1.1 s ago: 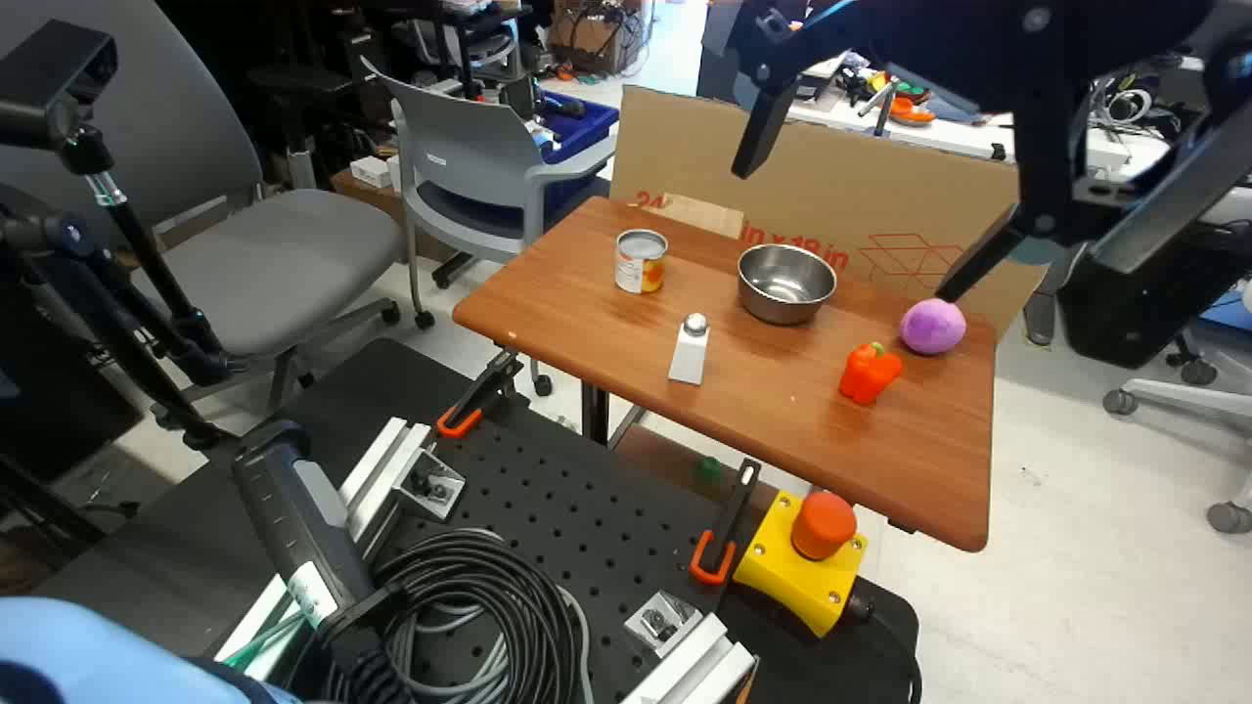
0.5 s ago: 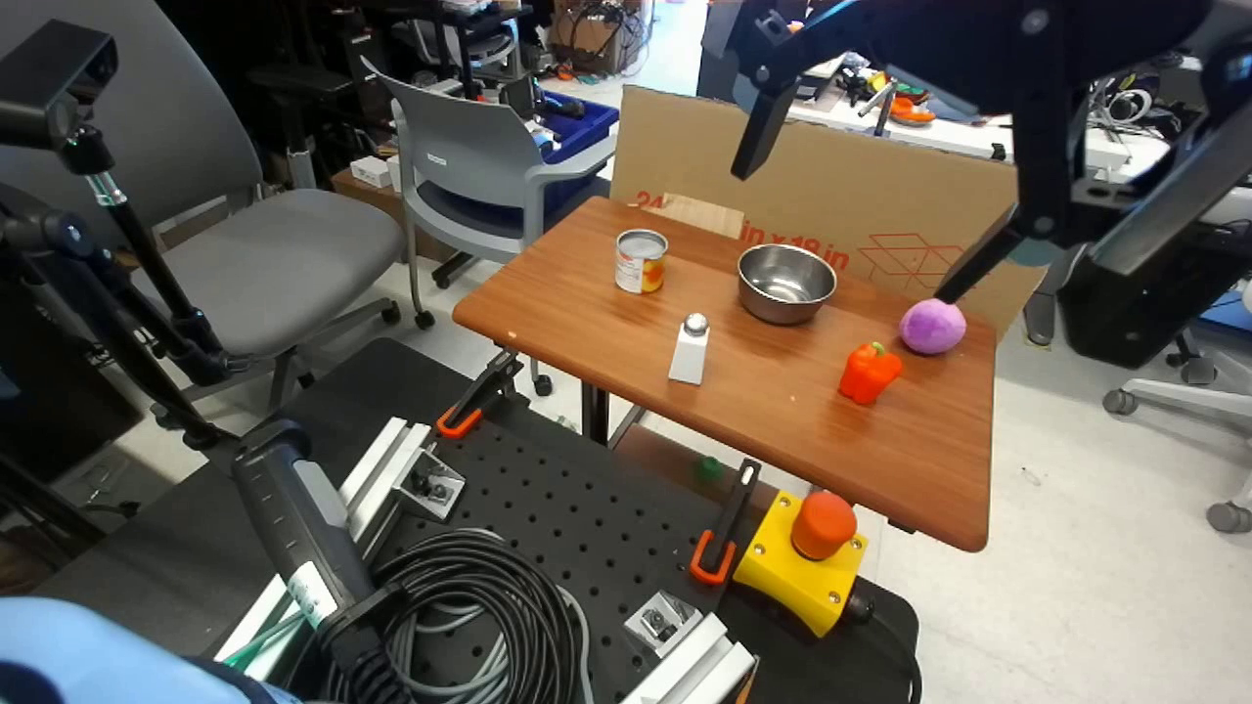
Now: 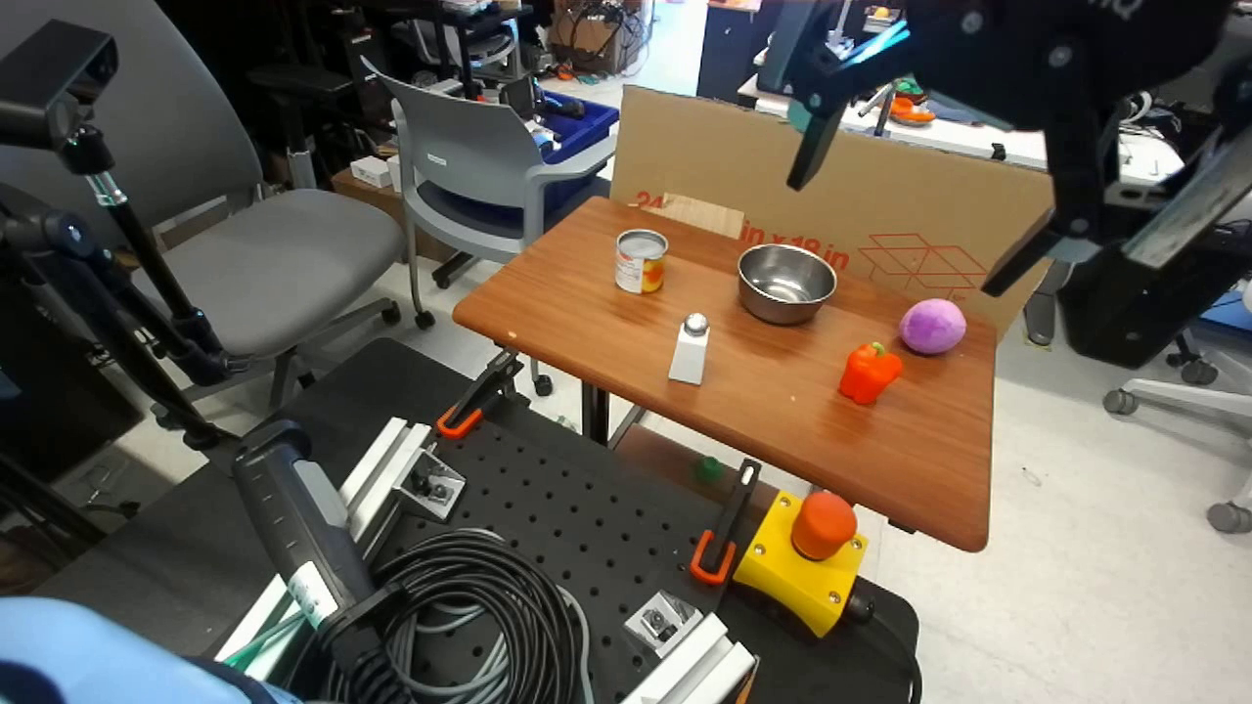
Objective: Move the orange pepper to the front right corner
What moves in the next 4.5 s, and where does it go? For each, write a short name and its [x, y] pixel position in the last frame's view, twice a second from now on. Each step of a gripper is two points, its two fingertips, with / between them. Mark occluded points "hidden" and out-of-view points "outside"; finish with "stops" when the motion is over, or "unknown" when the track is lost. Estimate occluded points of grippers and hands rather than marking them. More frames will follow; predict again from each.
orange bell pepper: [869, 374] [869, 374] [869, 374] [869, 374] [869, 374] [887, 378] [930, 404] [973, 461] [974, 474] [974, 475]
gripper: [991, 283]/[813, 190] [1008, 386]/[868, 319] [941, 451]/[842, 392] [909, 413]/[830, 368] [904, 401]/[840, 366] [894, 399]/[858, 379] [957, 426]/[913, 404] [993, 501]/[944, 476] [1013, 514]/[935, 473] [1022, 455]/[916, 409]

